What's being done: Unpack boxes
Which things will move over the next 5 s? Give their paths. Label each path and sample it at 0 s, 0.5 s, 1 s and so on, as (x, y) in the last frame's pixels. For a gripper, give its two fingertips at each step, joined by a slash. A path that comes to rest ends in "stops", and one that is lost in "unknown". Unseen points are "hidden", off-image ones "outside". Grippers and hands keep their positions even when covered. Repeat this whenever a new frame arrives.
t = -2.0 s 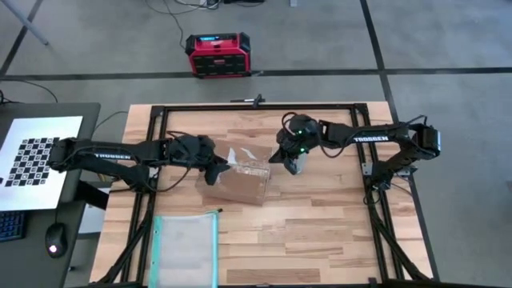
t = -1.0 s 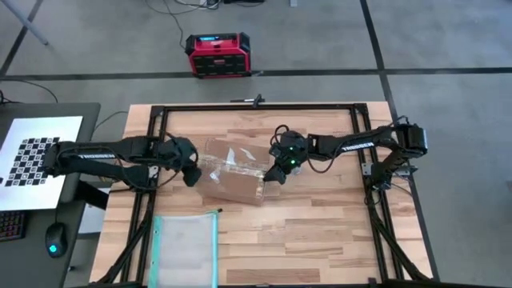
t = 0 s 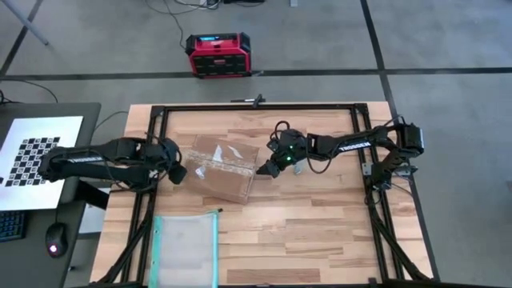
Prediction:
cardboard box: (222, 170) (232, 171) (244, 171) (251, 174) (251, 178) (253, 174) (254, 170) (253, 166) (255, 173) stops
robot's left gripper: (178, 163)/(182, 167) (200, 167)/(204, 171) (216, 168)/(219, 172) (224, 141)/(226, 146) (237, 160)/(238, 167) (236, 157)/(236, 164) (240, 140)/(241, 141) (234, 140)/(234, 140) stops
robot's right gripper: (256, 172)/(258, 169) (257, 175)/(260, 172) (257, 181)/(257, 180) (270, 179)/(270, 179) (275, 189)/(275, 189) (275, 185)/(275, 185) (276, 190)/(276, 190) (280, 191)/(280, 191) (287, 204)/(287, 204) (290, 207)/(290, 203) (294, 188)/(296, 180)

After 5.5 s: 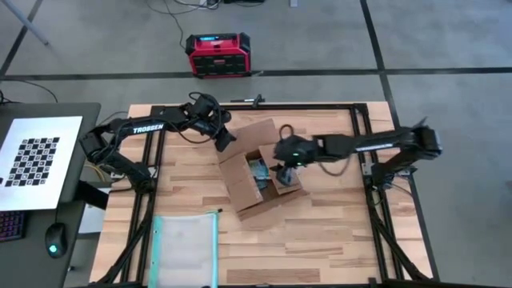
cardboard box: (260, 174) (262, 173) (263, 170) (260, 170) (258, 168) (255, 166) (247, 169) stops
rainbow pill organizer: (258, 171) (261, 170) (262, 167) (258, 167) (256, 166) (253, 166) (246, 170) stops
robot's left gripper: (235, 139)/(235, 139) (236, 137)/(236, 137) (236, 139)/(236, 139) (235, 135)/(235, 137) (237, 121)/(239, 128) (257, 160)/(259, 167) (281, 151)/(283, 157) (287, 161)/(289, 168) (266, 150)/(269, 157) (214, 157)/(218, 164) (204, 180)/(208, 186)
robot's right gripper: (270, 168)/(274, 159) (267, 169)/(269, 161) (287, 149)/(289, 143) (297, 130)/(301, 124) (292, 153)/(294, 148) (290, 155)/(291, 149) (283, 169)/(283, 164) (312, 146)/(312, 139) (297, 140)/(297, 134) (262, 162)/(261, 155) (245, 177)/(245, 171)

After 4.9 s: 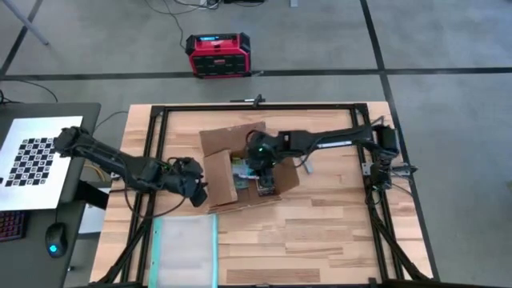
cardboard box: (247, 170) (247, 170) (256, 167) (259, 166) (258, 167) (253, 170) (271, 168) (278, 167) stops
rainbow pill organizer: (245, 170) hidden hidden hidden hidden (250, 171) (269, 168) (277, 167) stops
robot's left gripper: (204, 178)/(207, 184) (203, 187)/(205, 194) (216, 175)/(218, 182) (211, 183)/(213, 188) (207, 169)/(208, 174) (209, 163)/(211, 169) (200, 170)/(202, 177) (201, 169)/(202, 176) (201, 165)/(202, 172) (212, 167)/(214, 173) (209, 164)/(212, 171)
robot's right gripper: (250, 174)/(249, 168) (232, 185)/(231, 179) (211, 183)/(211, 176) (216, 187)/(216, 181) (216, 187)/(216, 180) (217, 185)/(216, 179) (217, 185)/(217, 179) (217, 183)/(216, 177) (234, 176)/(232, 169) (274, 156)/(274, 150) (275, 146)/(276, 140)

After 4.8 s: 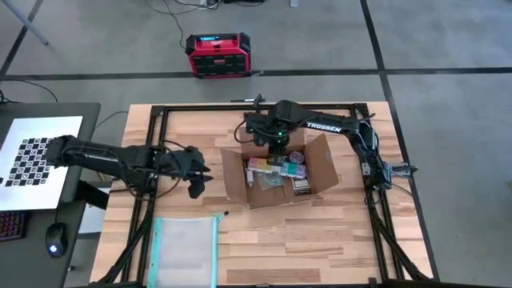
rainbow pill organizer: (277, 167) (277, 167) (277, 167) (277, 167) (276, 163) (283, 149) (305, 188) (324, 220) (326, 230) (324, 238) (322, 236)
robot's left gripper: (211, 171)/(213, 177) (205, 160)/(207, 166) (204, 157)/(207, 164) (203, 157)/(206, 163) (203, 158)/(206, 164) (203, 160)/(206, 166) (202, 173)/(203, 181) (197, 205)/(202, 210) (212, 240)/(219, 244) (209, 236)/(216, 239) (215, 235)/(221, 238)
robot's right gripper: (277, 152)/(278, 146) (281, 143)/(283, 137) (284, 156)/(286, 148) (275, 165)/(277, 155) (276, 158)/(276, 158) (287, 132)/(287, 132) (309, 172)/(309, 172) (328, 210)/(328, 210) (328, 225)/(328, 225) stops

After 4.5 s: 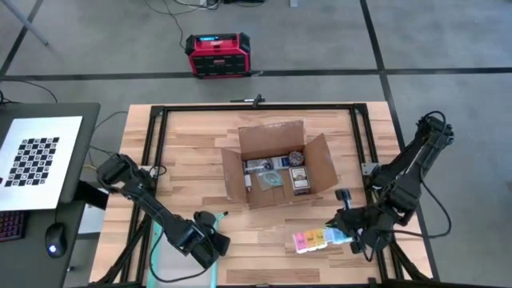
rainbow pill organizer: (324, 238) (322, 236) (319, 240) (309, 248) (278, 256) (267, 251) (263, 251) (261, 254) (261, 256) (261, 257) (253, 260)
mesh zipper pouch with teal trim: (184, 254) (186, 255) (187, 254) (191, 252) (207, 248) (214, 246) (217, 243) (218, 241) stops
robot's left gripper: (209, 236)/(216, 239) (215, 235)/(221, 238) (217, 234)/(220, 236) (223, 236)/(223, 236) (242, 230)/(242, 230) (248, 239)/(248, 239) (250, 233)/(250, 233) (253, 229)/(253, 229) (252, 229)/(252, 229) stops
robot's right gripper: (327, 225)/(327, 225) (326, 223)/(326, 223) (325, 222)/(325, 222) (313, 235)/(313, 235) (279, 244)/(279, 244) (264, 232)/(264, 232) (258, 239)/(258, 239) (254, 241)/(254, 241) (251, 243)/(251, 236) (282, 239)/(282, 230) (294, 267)/(295, 259)

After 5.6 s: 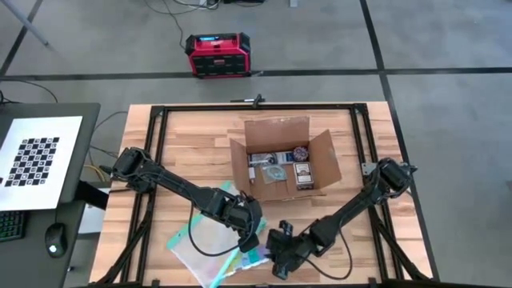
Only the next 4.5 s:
rainbow pill organizer: (242, 262) (246, 274) (246, 274) (233, 263) (225, 255) (226, 266) (228, 269) stops
mesh zipper pouch with teal trim: (217, 237) (218, 237) (218, 237) (217, 231) (215, 226) stops
robot's left gripper: (254, 228)/(254, 228) (254, 228)/(254, 228) (254, 228)/(254, 228) (254, 229)/(254, 229) (252, 230)/(252, 230) (253, 231)/(253, 231) (255, 231)/(255, 231) (257, 227)/(257, 230) (236, 225)/(237, 231) (217, 231)/(219, 237)
robot's right gripper: (265, 256)/(266, 249) (282, 272)/(283, 265) outside/(276, 282) (257, 267)/(258, 260) (249, 257)/(250, 250) (254, 265)/(255, 258) (262, 275)/(262, 268) (259, 274)/(260, 267) (261, 276)/(262, 269) (260, 279)/(261, 272)

